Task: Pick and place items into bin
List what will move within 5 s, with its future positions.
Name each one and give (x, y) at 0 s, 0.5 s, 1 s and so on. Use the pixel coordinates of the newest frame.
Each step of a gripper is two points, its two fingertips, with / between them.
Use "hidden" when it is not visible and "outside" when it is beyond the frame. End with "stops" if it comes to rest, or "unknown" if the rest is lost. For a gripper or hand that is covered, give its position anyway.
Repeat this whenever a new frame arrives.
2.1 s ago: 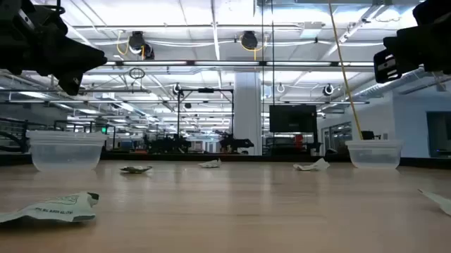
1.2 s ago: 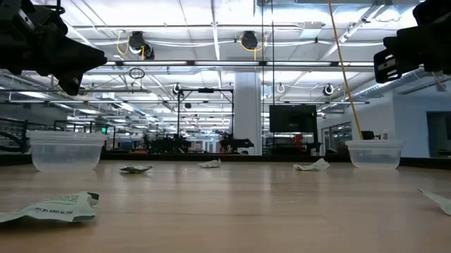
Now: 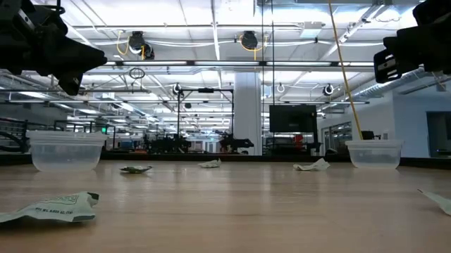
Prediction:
robot's left gripper: (106, 60)/(103, 55) (106, 60)/(103, 55) (106, 60)/(103, 55) (106, 60)/(103, 55) (106, 60)/(103, 55) (106, 60)/(103, 55) (106, 59)/(103, 54) (106, 59)/(103, 54) (111, 56)/(110, 52) (108, 17)/(108, 13) (123, 36)/(125, 31)
robot's right gripper: (401, 51)/(390, 57) (401, 51)/(390, 57) (401, 51)/(390, 57) (401, 51)/(390, 57) (401, 51)/(390, 57) (401, 52)/(390, 57) (399, 24)/(388, 30) (385, 6)/(377, 11) (349, 44)/(346, 48) (311, 79)/(311, 84) (311, 139)/(314, 140)

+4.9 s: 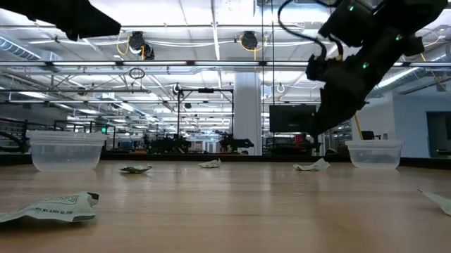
crumpled pale green wrapper: (312, 166) (312, 166) (309, 159) (300, 143) (326, 116) (363, 134) (370, 154) (371, 162) stops
robot's left gripper: (121, 32)/(122, 27) (127, 42)/(129, 38) (127, 42)/(129, 38) (127, 42)/(129, 38) (127, 42)/(129, 38) (127, 42)/(129, 38) (127, 42)/(129, 38) (134, 31)/(134, 23) (182, 70)/(186, 66) (210, 134)/(215, 133) (212, 161)/(217, 162)
robot's right gripper: (312, 132)/(314, 134) (316, 155)/(319, 155) (319, 166)/(323, 166) (312, 153)/(312, 153) (331, 102)/(331, 102) (373, 127)/(373, 127) (374, 138)/(375, 137) (317, 79)/(319, 81) (310, 86)/(313, 88) (309, 92)/(311, 94) (309, 93)/(312, 95)

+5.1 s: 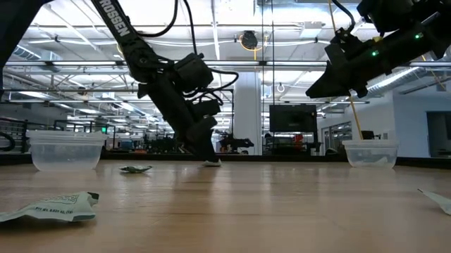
crumpled pale green wrapper: (211, 163) (199, 136) (119, 137) (71, 142) (70, 153) (68, 164) stops
crumpled dark green wrapper: (135, 169) (135, 169) (135, 169) (135, 169) (135, 169) (135, 169) (143, 169) (150, 169) (158, 167) (159, 166) (124, 119)
robot's left gripper: (213, 161)/(217, 162) (201, 131)/(201, 131) (107, 94)/(107, 94) (74, 146)/(74, 145) (85, 129)/(86, 128) (137, 76)/(137, 73) (146, 141)/(138, 137) (151, 169)/(143, 171) (160, 165)/(155, 168) (160, 165)/(159, 165) (118, 118)/(117, 118)

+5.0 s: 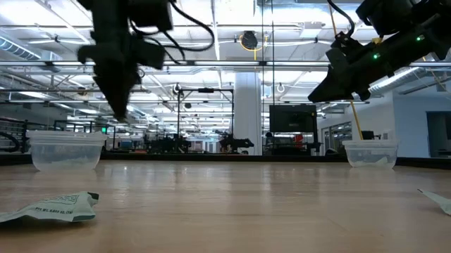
crumpled dark green wrapper: (124, 119) (68, 122) (66, 137) (63, 153) (62, 159) stops
robot's left gripper: (118, 118)/(117, 118) (71, 120)/(69, 120) (64, 143)/(60, 143) (71, 132)/(66, 131) outside outside outside outside outside outside outside
robot's right gripper: (312, 97)/(314, 99) (312, 99)/(315, 100) (312, 98)/(315, 100) (312, 98)/(315, 100) (312, 98)/(314, 99) (312, 98)/(314, 99) (310, 97)/(313, 97) (308, 91)/(311, 92) stops

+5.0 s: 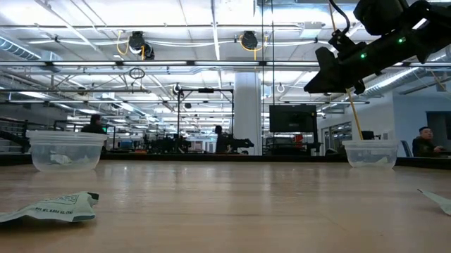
crumpled pale green wrapper: hidden hidden hidden hidden hidden hidden hidden hidden hidden (78, 132) (78, 141)
robot's left gripper: outside outside outside outside outside outside outside outside (44, 111)/(44, 111) (81, 124)/(81, 124) (84, 133)/(79, 134)

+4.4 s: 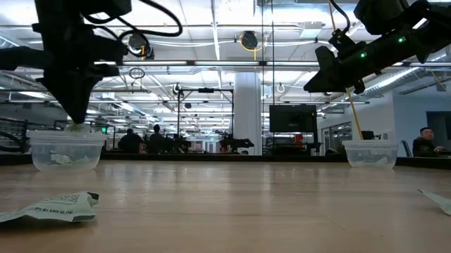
crumpled pale green wrapper: (78, 130) (78, 139) (78, 149) (78, 155) stops
crumpled pale green wrapper: hidden hidden hidden hidden hidden hidden hidden hidden (366, 118) (368, 124) (372, 146)
robot's left gripper: (81, 122)/(80, 122) (82, 133)/(77, 134) (124, 92)/(121, 92) (149, 70)/(146, 70) (151, 39)/(149, 38) (152, 69)/(151, 69) (150, 76)/(148, 76) (150, 76)/(148, 76) (159, 68)/(158, 67) stops
robot's right gripper: (307, 88)/(310, 90) (307, 88)/(310, 90) (294, 67)/(296, 70) outside outside/(327, 0) outside outside outside (359, 96)/(359, 96) (370, 127)/(370, 127) (375, 137)/(377, 136)

